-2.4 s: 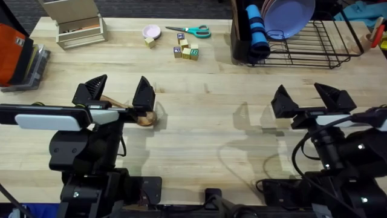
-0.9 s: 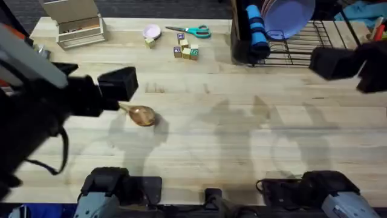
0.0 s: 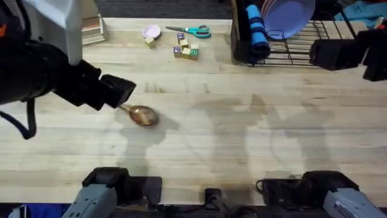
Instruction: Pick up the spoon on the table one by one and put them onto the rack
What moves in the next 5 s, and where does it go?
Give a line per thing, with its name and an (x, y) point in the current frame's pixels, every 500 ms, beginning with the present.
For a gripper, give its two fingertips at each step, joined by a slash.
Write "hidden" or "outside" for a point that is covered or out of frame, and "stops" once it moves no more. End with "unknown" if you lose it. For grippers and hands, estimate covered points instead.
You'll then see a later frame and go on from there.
left gripper: (94, 68)/(135, 85) (93, 68)/(121, 93) (95, 70)/(113, 101) (103, 76)/(115, 107) (111, 82)/(117, 110) (119, 87)/(118, 113) (125, 92)/(120, 117) (127, 94)/(120, 119) stops
right gripper: (311, 54)/(337, 50) (310, 56)/(337, 50) (310, 57)/(337, 51) (309, 57)/(336, 52) (308, 59)/(336, 53) (308, 60)/(335, 54) stops

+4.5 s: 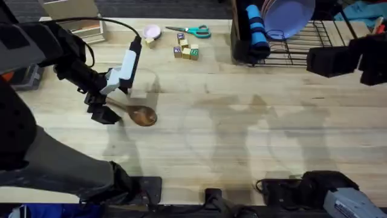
wooden spoon: (125, 108) (125, 108) (126, 106) (126, 106) (129, 103) (140, 83) (157, 61) (180, 37) (203, 13) (231, 8) (256, 13)
left gripper: (128, 94)/(122, 119) (127, 97)/(122, 117) (125, 104)/(123, 110) (126, 104)/(124, 110) (128, 100)/(126, 106) (138, 81)/(136, 86) outside outside outside outside (247, 11)/(252, 18)
right gripper: (307, 62)/(334, 56) (307, 62)/(334, 56) (307, 62)/(334, 56) (307, 62)/(334, 56) (307, 62)/(334, 56) (304, 61)/(331, 55) (302, 58)/(330, 52) (302, 54)/(330, 49) (302, 50)/(330, 45) stops

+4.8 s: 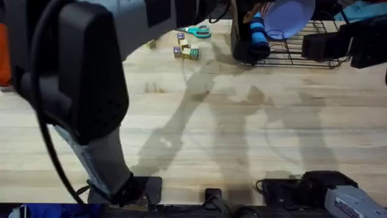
wooden spoon: (250, 12) (264, 16) (275, 19) (273, 21) (270, 23) stops
left gripper: (243, 8)/(247, 15) (254, 16)/(259, 22) (262, 22)/(267, 29) (260, 27)/(265, 33) (258, 29)/(265, 37) (257, 30)/(268, 41) (256, 31)/(270, 45) (245, 22)/(257, 40) (234, 13)/(244, 34) (223, 3)/(232, 29) (189, 35)/(193, 58)

